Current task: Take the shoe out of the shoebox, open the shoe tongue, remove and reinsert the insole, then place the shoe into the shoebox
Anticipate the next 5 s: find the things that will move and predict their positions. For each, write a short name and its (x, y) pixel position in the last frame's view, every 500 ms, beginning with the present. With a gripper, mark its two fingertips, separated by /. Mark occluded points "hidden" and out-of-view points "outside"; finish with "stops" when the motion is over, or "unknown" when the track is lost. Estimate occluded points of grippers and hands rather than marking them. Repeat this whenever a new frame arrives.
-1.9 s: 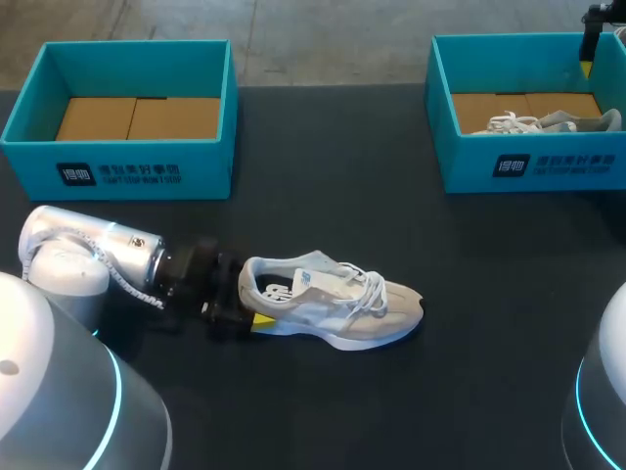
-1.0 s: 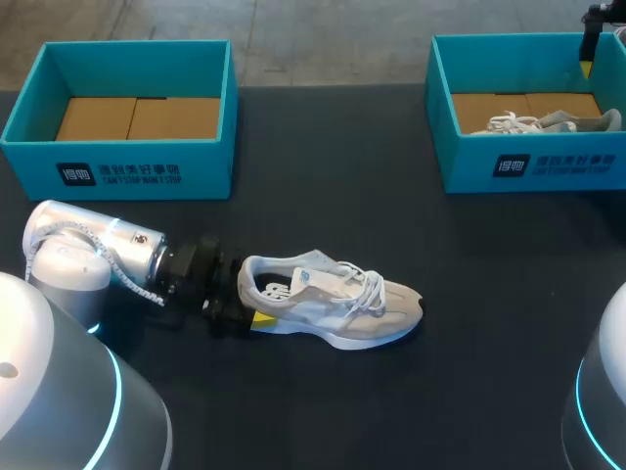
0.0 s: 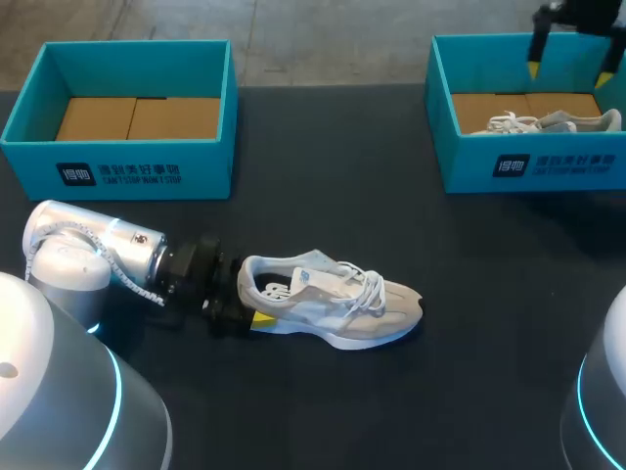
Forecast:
robot's right gripper: (537, 77)/(593, 85) (499, 108)/(554, 117) (498, 106)/(552, 115) (456, 141)/(510, 149) (420, 171)/(473, 181) (403, 186)/(454, 199) (403, 188)/(455, 200) (360, 211)/(414, 224) (326, 230)/(381, 240) (302, 236)/(355, 244) (301, 235)/(355, 244)

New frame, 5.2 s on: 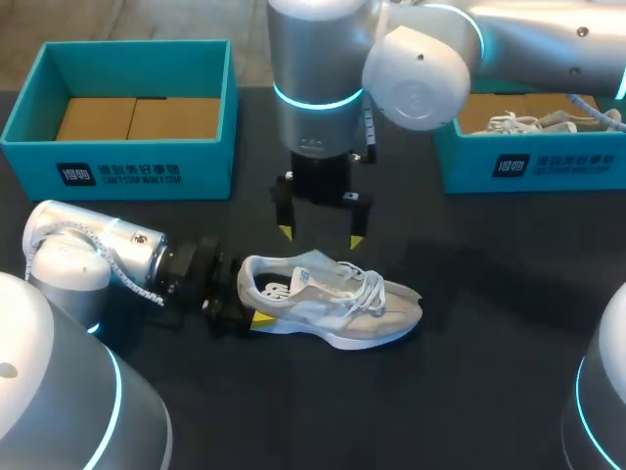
robot's right gripper: (295, 236)/(349, 244) (275, 253)/(329, 255) (270, 275)/(324, 271) (274, 280)/(327, 271) (281, 284)/(331, 272) (288, 286)/(338, 273) (301, 282)/(352, 271) (311, 275)/(363, 266) (322, 276)/(353, 274) (324, 279)/(344, 277) (332, 275)/(334, 275)

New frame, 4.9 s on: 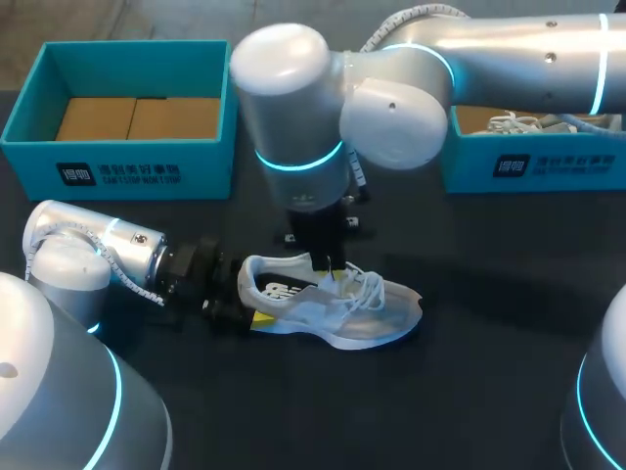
robot's right gripper: (332, 277)/(333, 277) (355, 271)/(357, 271) (396, 269)/(398, 270) (422, 274)/(423, 275) (420, 270)/(432, 276) (384, 238)/(435, 259) (358, 219)/(412, 230) (350, 217)/(372, 218) (334, 224)/(334, 224) (311, 229)/(311, 229) (308, 228)/(308, 228)

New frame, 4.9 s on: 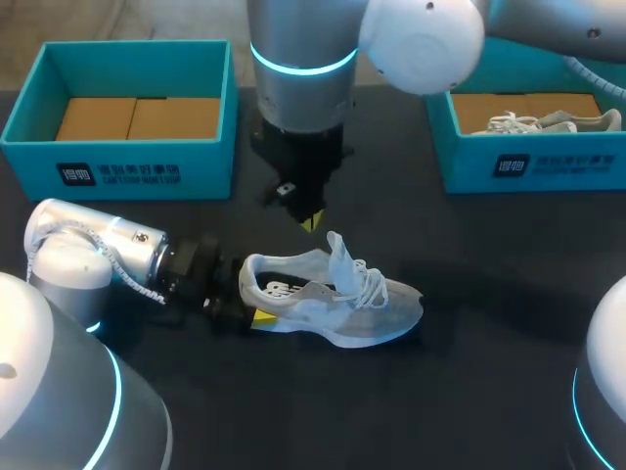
robot's right gripper: (306, 227)/(306, 227) (292, 238)/(292, 238) (299, 253)/(299, 253) (302, 252)/(302, 252) (303, 261)/(303, 261) (306, 268)/(306, 268) (307, 276)/(307, 276) (312, 280)/(312, 280) (327, 285)/(327, 285) (336, 288)/(336, 286) (335, 298)/(338, 289)

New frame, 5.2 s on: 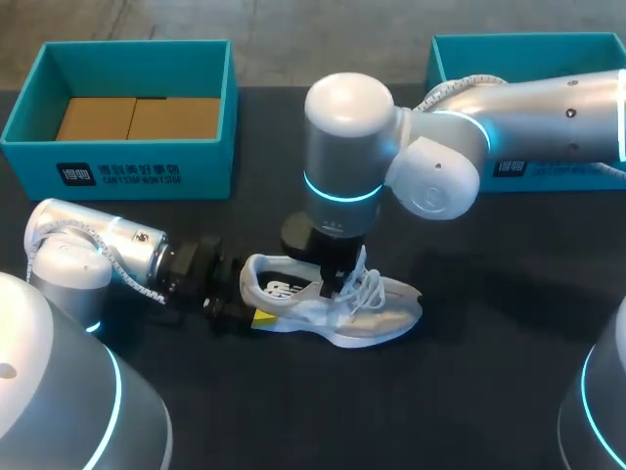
robot's right gripper: (334, 302)/(337, 291) (333, 311)/(337, 298) (329, 316)/(333, 307) (326, 318)/(326, 318) (324, 314)/(324, 314) (325, 301)/(325, 301) (333, 290)/(333, 290) (318, 283)/(318, 283) (318, 287)/(318, 287) (326, 287)/(326, 287) (326, 296)/(327, 292)

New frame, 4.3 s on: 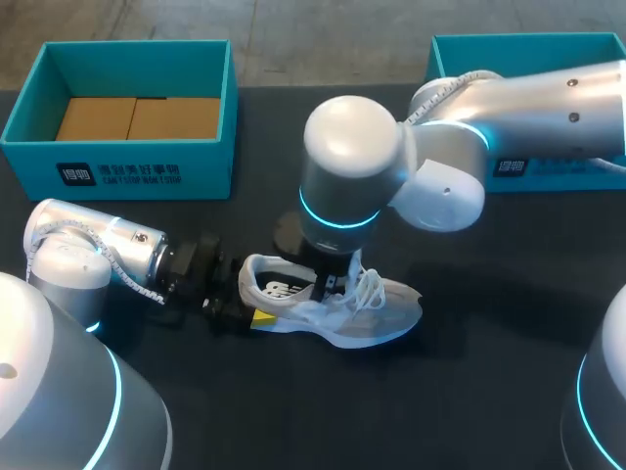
robot's right gripper: (325, 287)/(325, 287) (326, 291)/(326, 291) (325, 300)/(329, 290) (321, 305)/(325, 295) (320, 312)/(324, 304) (316, 315)/(319, 308) (315, 318)/(315, 317) (313, 318)/(313, 318) (316, 312)/(316, 312) (318, 295)/(318, 295) (324, 287)/(324, 287)

